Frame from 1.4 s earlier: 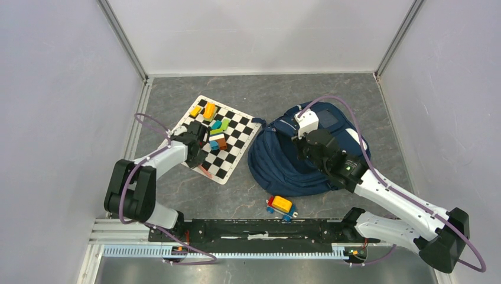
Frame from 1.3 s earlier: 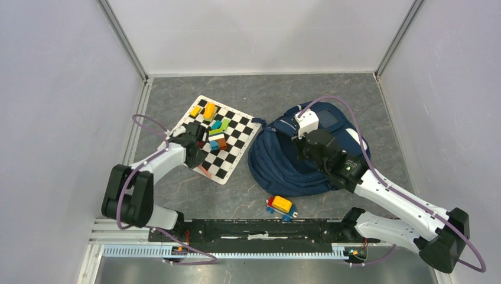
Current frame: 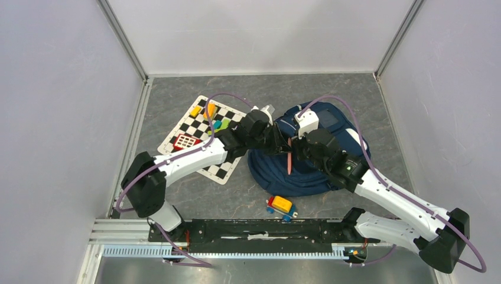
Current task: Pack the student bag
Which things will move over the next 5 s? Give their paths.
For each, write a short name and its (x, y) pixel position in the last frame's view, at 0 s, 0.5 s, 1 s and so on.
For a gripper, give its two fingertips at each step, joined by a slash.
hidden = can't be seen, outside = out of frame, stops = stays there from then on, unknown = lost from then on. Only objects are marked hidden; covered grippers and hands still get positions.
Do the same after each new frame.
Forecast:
robot's left gripper: (290, 151)/(291, 150) (292, 139)/(293, 138) (282, 142)/(296, 138) (246, 125)/(266, 130) (256, 124)/(268, 141) (266, 123)/(274, 138) (275, 137)/(275, 137) (275, 147)/(275, 147) (281, 160)/(281, 160) (284, 160)/(284, 160) (280, 163)/(280, 163)
robot's right gripper: (293, 141)/(293, 141) (294, 140)/(294, 140) (297, 139)/(297, 139) (299, 139)/(299, 139) (299, 143)/(299, 143) (299, 145)/(299, 145) (298, 146)/(298, 146) (297, 149)/(297, 149) (293, 154)/(293, 154) (293, 155)/(305, 150) (289, 143)/(310, 135)

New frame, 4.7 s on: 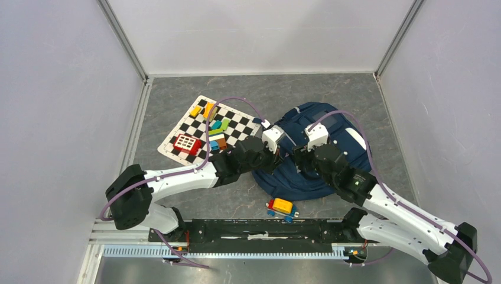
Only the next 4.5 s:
robot's left gripper: (284, 161)/(284, 161) (277, 167)/(277, 167) (278, 168)/(278, 168) (284, 171)/(284, 171) (297, 185)/(297, 185) (311, 194)/(311, 194) (298, 182)/(311, 191) (270, 169)/(290, 173) (223, 148)/(243, 146) (179, 135)/(202, 131)
robot's right gripper: (294, 154)/(312, 146) (286, 144)/(304, 136) (275, 154)/(289, 144) (280, 150)/(280, 150) (278, 146)/(278, 146) (277, 138)/(277, 138) (275, 134)/(285, 129) (296, 138)/(315, 130) (303, 154)/(324, 146) (332, 132)/(358, 130)

